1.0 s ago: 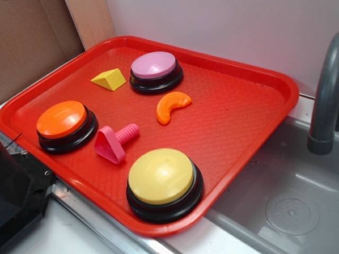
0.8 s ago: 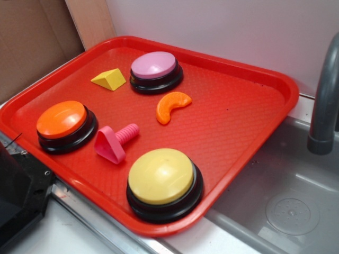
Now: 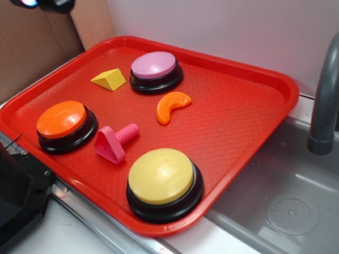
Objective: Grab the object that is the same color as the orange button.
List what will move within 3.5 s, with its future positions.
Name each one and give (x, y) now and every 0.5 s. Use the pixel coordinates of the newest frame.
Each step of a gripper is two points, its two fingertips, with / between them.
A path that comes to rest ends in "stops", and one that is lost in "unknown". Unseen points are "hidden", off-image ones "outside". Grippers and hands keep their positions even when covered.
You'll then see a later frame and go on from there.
orange toy fruit slice: (171, 105) (171, 105) (171, 105) (171, 105) (171, 105) (169, 106) (156, 108) (148, 52)
robot's right gripper: (42, 14)/(70, 18) (117, 51)/(152, 56) (140, 83)/(176, 90) (149, 104)/(183, 114) (158, 107)/(188, 114) (160, 110)/(179, 115) (152, 105)/(171, 109) (138, 42)/(157, 43)

